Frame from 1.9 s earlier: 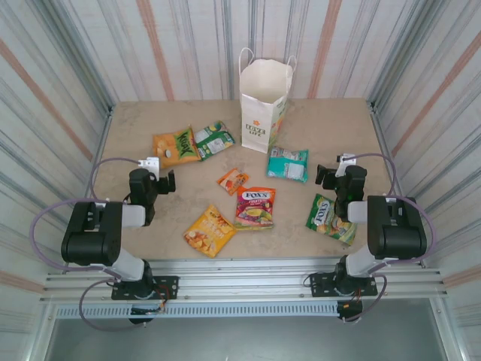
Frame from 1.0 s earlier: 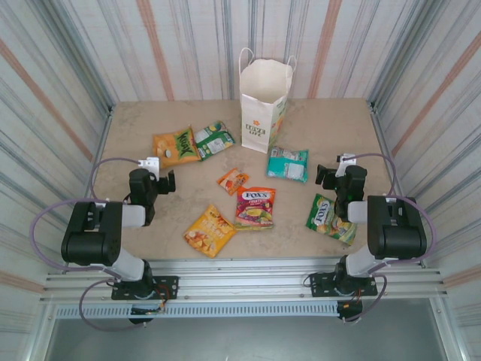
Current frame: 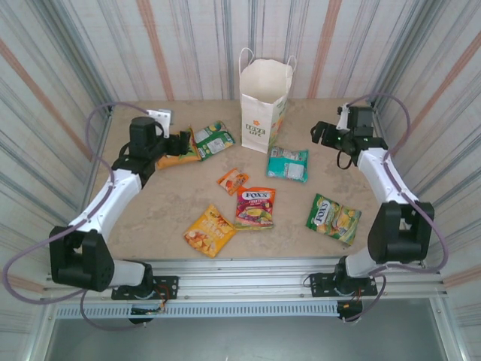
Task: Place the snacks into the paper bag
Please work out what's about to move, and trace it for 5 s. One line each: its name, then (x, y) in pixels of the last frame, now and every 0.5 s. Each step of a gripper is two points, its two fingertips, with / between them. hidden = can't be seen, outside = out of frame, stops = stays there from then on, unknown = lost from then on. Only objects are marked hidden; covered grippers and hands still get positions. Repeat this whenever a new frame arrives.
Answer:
white paper bag: (265, 104) (265, 104) (263, 104) (263, 104) (263, 104) (264, 104) (281, 106) (313, 119) (318, 144) stops
teal snack packet: (288, 164) (288, 164) (279, 174) (273, 184) (271, 187) stops
robot's left gripper: (165, 132)/(188, 134) (180, 138)/(200, 139) (183, 139)/(203, 141) (189, 140)/(208, 142) (190, 129)/(209, 131) (193, 132)/(212, 133) (192, 131)/(211, 131) (201, 134)/(218, 135) (214, 140)/(230, 141) (225, 144)/(240, 144) (235, 155)/(248, 153)
robot's right gripper: (312, 131)/(335, 138) (293, 150)/(308, 156) (282, 166)/(293, 169) (280, 162)/(298, 164) (279, 87)/(300, 95) (278, 89)/(293, 97) (296, 95)/(296, 95) (336, 103)/(336, 103) (338, 129)/(338, 129) (332, 125)/(346, 129) (337, 118)/(353, 123)

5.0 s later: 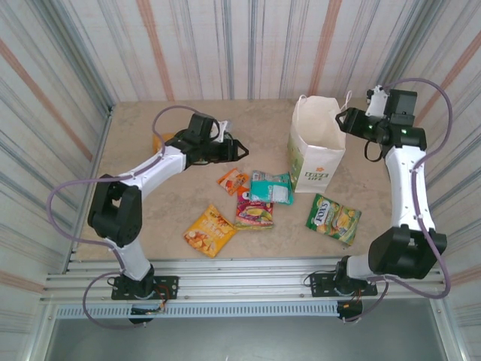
teal snack packet: (271, 187) (271, 187) (271, 187) (269, 184) (268, 177) (268, 170) (268, 171) (271, 169) (312, 128) (334, 108) hidden
robot's left gripper: (234, 155)/(248, 153) (242, 176)/(255, 172) (250, 190)/(262, 186) (259, 185)/(260, 184) (257, 172)/(258, 172) (252, 168)/(253, 169) (252, 169)/(252, 171) (252, 161)/(253, 164) (247, 140)/(257, 154) (253, 135)/(263, 147) (254, 137)/(264, 148)
robot's right gripper: (337, 118)/(353, 123) (332, 147)/(347, 151) (323, 169)/(336, 173) (320, 173)/(332, 176) (303, 174)/(315, 170) (282, 168)/(296, 156) (273, 173)/(283, 161) (277, 170)/(277, 169) (316, 134)/(317, 134) (345, 106)/(347, 107) (327, 124)/(329, 124)

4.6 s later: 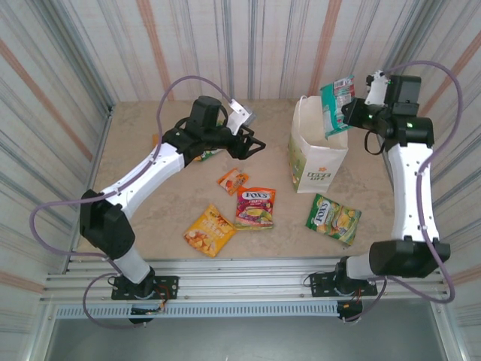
red-orange Fox's Fruits packet: (255, 208) (255, 208) (255, 208) (255, 208) (255, 208) (255, 208) (255, 208) (255, 206) (258, 195) (261, 184) (266, 174)
robot's left gripper: (253, 135)/(264, 146) (254, 137)/(264, 148) (253, 140)/(264, 149) (242, 175)/(254, 176) (233, 194)/(244, 192) (232, 204)/(241, 202) (239, 206)/(247, 204) (243, 204)/(245, 203) (240, 184)/(242, 185) (244, 175)/(245, 177) (250, 173)/(250, 176)
robot's right gripper: (342, 109)/(344, 110) (326, 125)/(330, 126) (324, 122)/(336, 123) (309, 168)/(322, 169) (283, 203)/(293, 204) (269, 214)/(278, 215) (264, 219)/(272, 220) (263, 218)/(273, 218) (283, 194)/(295, 190) (269, 193)/(282, 183) (270, 192)/(277, 178)

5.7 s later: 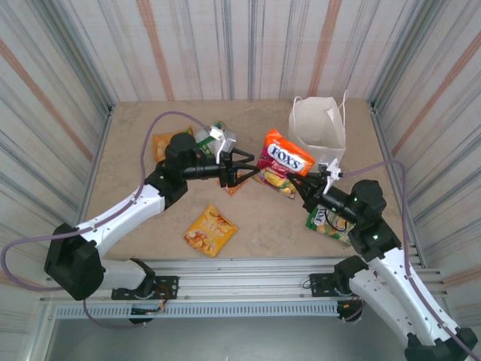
red-orange Fox's Fruits packet: (284, 163) (318, 119) (329, 109) (322, 129) (317, 140) (316, 145) stops
green Fox's packet: (333, 219) (333, 219) (333, 219) (333, 219) (333, 219) (333, 219) (333, 219) (329, 219) (312, 220) (299, 220) (294, 219)
robot's left gripper: (253, 158)/(258, 169) (249, 157)/(258, 167) (247, 159)/(257, 168) (246, 162)/(257, 170) (245, 166)/(256, 173) (243, 178)/(254, 183) (250, 186)/(260, 190) (253, 185)/(263, 190) (254, 186)/(262, 190) (260, 211)/(268, 211) (270, 207)/(278, 206)
robot's right gripper: (289, 175)/(290, 174) (329, 126)/(331, 125) (330, 116)/(332, 116) (326, 127)/(328, 126) (320, 128)/(330, 127) (353, 149)/(370, 152) (345, 196)/(362, 210) (341, 204)/(355, 219) (313, 212)/(328, 223) (313, 217)/(328, 229) (305, 221)/(315, 229)

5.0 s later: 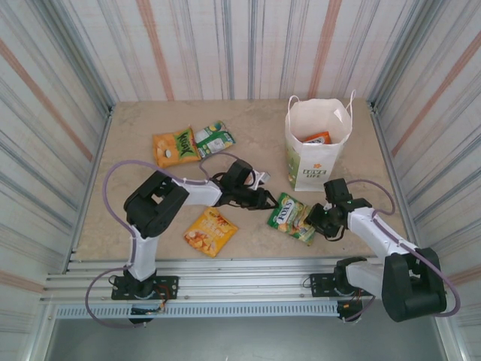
green Fox's packet: (294, 219) (284, 215) (280, 214) (275, 209) (271, 206) (271, 207) (275, 203) (299, 162) (319, 121) (327, 109) (331, 124)
robot's left gripper: (270, 207)/(278, 206) (275, 210)/(282, 210) (275, 209)/(277, 209) (269, 199)/(270, 200) (264, 203)/(265, 205) (265, 202)/(265, 205) (265, 196)/(266, 202) (246, 164)/(256, 177) (248, 159)/(259, 171) stops
robot's right gripper: (305, 221)/(316, 229) (295, 219)/(304, 225) (293, 208)/(304, 214) (297, 190)/(308, 188) (280, 201)/(290, 193) (273, 208)/(280, 199) (278, 205)/(279, 203) (302, 168)/(303, 167) (338, 109)/(341, 109) (329, 113)/(331, 112) (331, 123)/(333, 123)

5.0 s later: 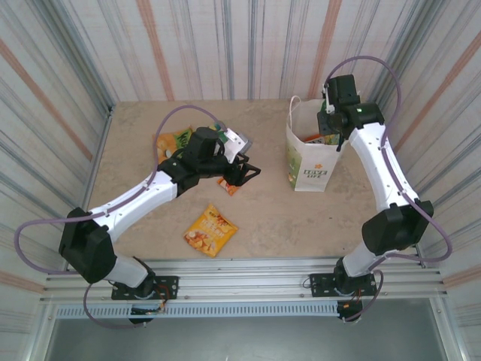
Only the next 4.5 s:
green Fox's packet: (331, 124) (327, 140) stops
yellow snack packet: (210, 231) (210, 231) (210, 231) (210, 231) (210, 231) (215, 235) (220, 238) (226, 237) (235, 233) (246, 228)
robot's left gripper: (248, 160)/(259, 172) (248, 161)/(258, 173) (237, 171)/(251, 180) (199, 202)/(217, 201) (187, 215)/(205, 211) (197, 223)/(211, 220) (203, 235)/(214, 232) (211, 234)/(219, 232) (226, 229)/(233, 228) (225, 228)/(236, 226)
robot's right gripper: (331, 123)/(333, 123) (327, 123)/(339, 121) (314, 139)/(327, 137) (267, 200)/(280, 199) (241, 231)/(253, 231) (236, 239)/(249, 241) (237, 244)/(248, 246) (233, 239)/(242, 243) (240, 234)/(248, 238) (252, 228)/(253, 229)

